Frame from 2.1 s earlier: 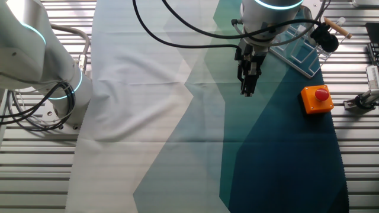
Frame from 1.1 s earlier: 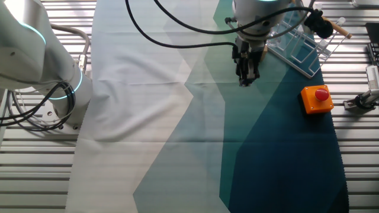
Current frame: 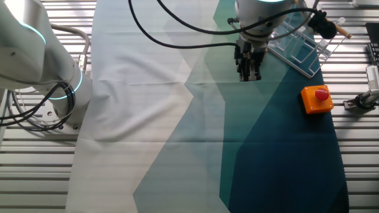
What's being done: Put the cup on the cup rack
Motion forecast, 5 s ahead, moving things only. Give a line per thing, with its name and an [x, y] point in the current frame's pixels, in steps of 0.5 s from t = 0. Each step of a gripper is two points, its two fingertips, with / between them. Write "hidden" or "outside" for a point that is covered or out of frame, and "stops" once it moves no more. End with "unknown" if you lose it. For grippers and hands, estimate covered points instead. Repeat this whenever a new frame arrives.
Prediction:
gripper: [244, 79]/[244, 79] [255, 78]/[255, 78] [264, 71]/[264, 71] [273, 67]/[273, 67] [280, 64]/[280, 64] [282, 62]/[282, 62] [282, 61]/[282, 61] [283, 60]/[283, 60] [282, 59]/[282, 59] [279, 53]/[279, 53] [283, 44]/[283, 44]

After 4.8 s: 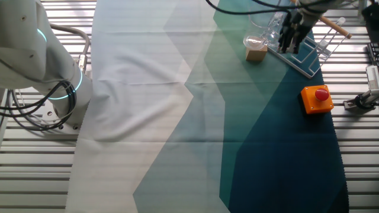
gripper: [279, 52]/[279, 52] [283, 44]/[283, 44] [280, 41]/[280, 41] [277, 39]/[277, 39] [278, 39]/[278, 39] [278, 37]/[277, 42] [279, 32]/[277, 48] [279, 35]/[277, 47] [279, 34]/[277, 50] stops

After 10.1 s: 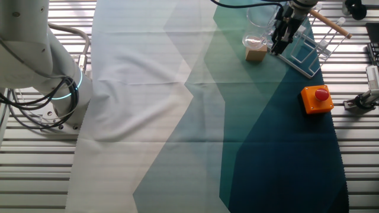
clear plastic cup with handle: [258, 27] [258, 27] [256, 28] [256, 28] [256, 27] [258, 28] [261, 32] [264, 45] [264, 59] [260, 68] [257, 74]
gripper: [275, 40]/[272, 54] [275, 40]/[273, 54] [274, 45]/[273, 51] [274, 46]/[273, 50] [274, 45]/[274, 50] [276, 43]/[276, 48] [282, 50]/[282, 55] [288, 63]/[288, 68] [286, 78]/[286, 83] [287, 80]/[287, 84] [279, 89]/[279, 94]

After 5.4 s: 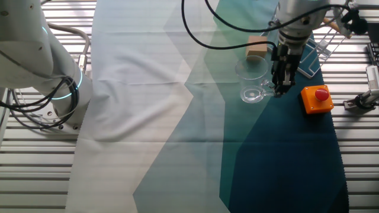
clear plastic cup with handle: [253, 80] [253, 80] [253, 80] [252, 80] [253, 80] [254, 80] [259, 78] [264, 75] stops
gripper: [277, 91]/[278, 95] [277, 91]/[277, 95] [277, 90]/[278, 94] [277, 89]/[278, 93] [278, 89]/[279, 93] [278, 89]/[279, 93] [285, 86]/[286, 90] [292, 80]/[293, 84] stops

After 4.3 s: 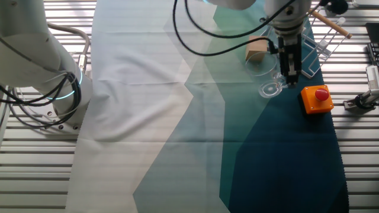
clear plastic cup with handle: [266, 75] [266, 75] [267, 75] [267, 76] [266, 79] [273, 104] [283, 126] [278, 126] [258, 127] [253, 127] [253, 127]

